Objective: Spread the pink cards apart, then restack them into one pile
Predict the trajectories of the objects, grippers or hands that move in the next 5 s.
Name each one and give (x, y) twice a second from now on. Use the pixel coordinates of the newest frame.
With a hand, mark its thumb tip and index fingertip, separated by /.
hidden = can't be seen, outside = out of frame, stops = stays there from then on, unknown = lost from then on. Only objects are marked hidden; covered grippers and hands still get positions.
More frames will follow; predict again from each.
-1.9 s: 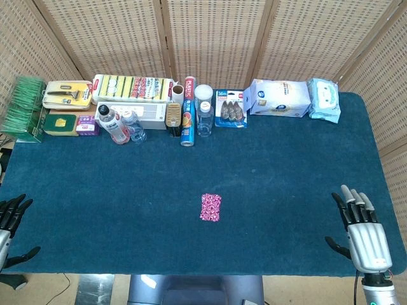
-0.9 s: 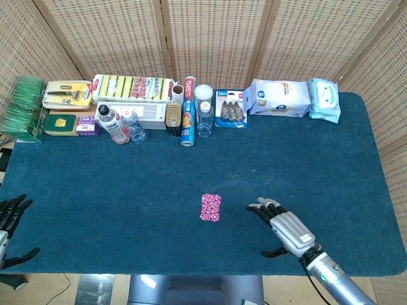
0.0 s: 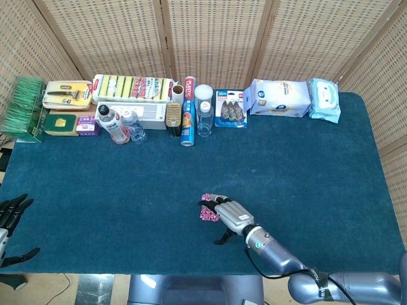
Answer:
pink patterned card: (211, 207) (211, 207) (211, 207) (212, 206) (214, 204) (214, 204) (215, 203) (223, 197) (230, 193) (233, 193) (234, 192)
pink patterned card: (211, 207) (211, 207) (211, 207) (212, 207) (214, 206) (214, 206) (214, 205) (218, 201) stops
right robot hand: (214, 243)/(198, 203) (214, 242)/(198, 203) (216, 241)/(201, 204) (220, 237)/(205, 201) (228, 227)/(215, 191) (219, 235)/(203, 199) (219, 238)/(204, 204) (227, 230)/(214, 196) (237, 222)/(225, 187) (238, 221)/(227, 186) (237, 224)/(226, 189)

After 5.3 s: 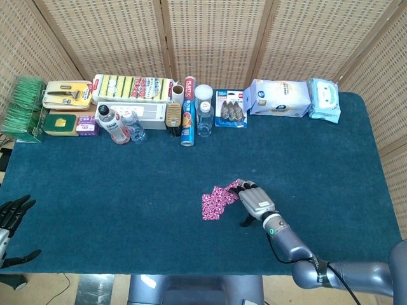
pink patterned card: (236, 191) (237, 191) (237, 191) (239, 190) (242, 188) (244, 187) (247, 184) (255, 180) stops
right robot hand: (240, 224)/(229, 190) (246, 221)/(235, 187) (244, 224)/(233, 189) (246, 224)/(234, 191) (253, 219)/(244, 186) (252, 220)/(242, 186) (253, 220)/(243, 187) (255, 216)/(246, 183) (239, 229)/(227, 193) (225, 239)/(209, 206) (224, 241)/(209, 208)

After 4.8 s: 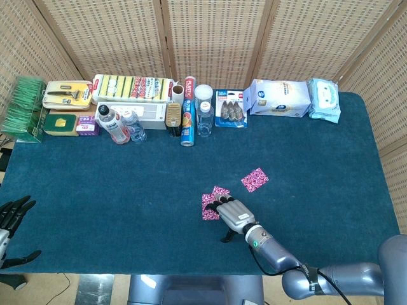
pink patterned card: (219, 200) (222, 203) (222, 203) (222, 203) (226, 202) (237, 202) (241, 202) (243, 202) (243, 203) (241, 210) (241, 210)
right robot hand: (221, 240)/(206, 207) (229, 241)/(214, 208) (231, 237)/(216, 203) (228, 233)/(215, 201) (231, 232)/(218, 200) (243, 232)/(231, 200) (248, 233)/(236, 201) (250, 230)/(238, 198) (250, 232)/(239, 200) (250, 239)/(237, 207) (242, 224)/(227, 192)

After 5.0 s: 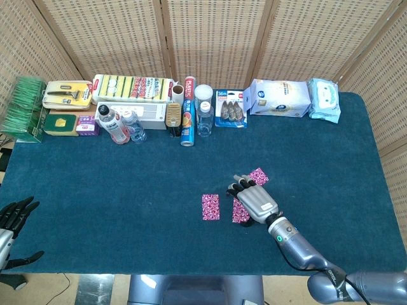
right robot hand: (242, 224)/(227, 192) (243, 210)/(229, 182) (240, 206)/(224, 180) (225, 212)/(208, 188) (216, 216)/(196, 198) (214, 215)/(194, 200) (213, 214)/(193, 200) (215, 213)/(195, 198) (214, 215)/(193, 203) (216, 213)/(196, 202) (214, 214)/(192, 204)

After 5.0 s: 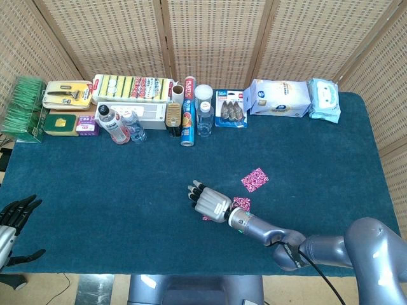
pink patterned card: (211, 207) (211, 207) (211, 207) (211, 207) (212, 209) (212, 208) (224, 204) (236, 205) (241, 208) stops
right robot hand: (214, 214)/(192, 204) (213, 214)/(192, 203) (213, 213)/(191, 204) (213, 214)/(192, 205) (213, 214)/(194, 207) (213, 214)/(195, 206) (225, 209)/(205, 201) (237, 210)/(218, 201) (241, 214)/(223, 206) (243, 215)/(224, 207) (245, 214)/(225, 206)

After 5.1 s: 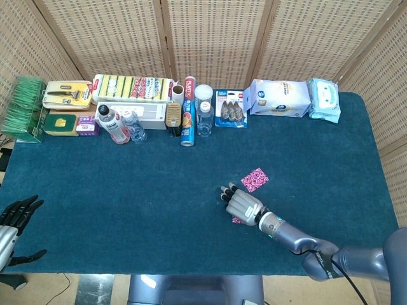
pink patterned card: (255, 180) (255, 180) (255, 180) (255, 180) (255, 180) (255, 180) (255, 180) (255, 180) (256, 183) (256, 187) (251, 198)
right robot hand: (246, 214)/(225, 206) (243, 209)/(221, 199) (254, 185)/(234, 166) (259, 182)/(242, 165) (258, 183)/(240, 168) (259, 182)/(242, 168) (259, 182)/(242, 169) (258, 183)/(242, 170) (258, 185)/(241, 172) (258, 189)/(241, 176) (253, 200)/(236, 186)

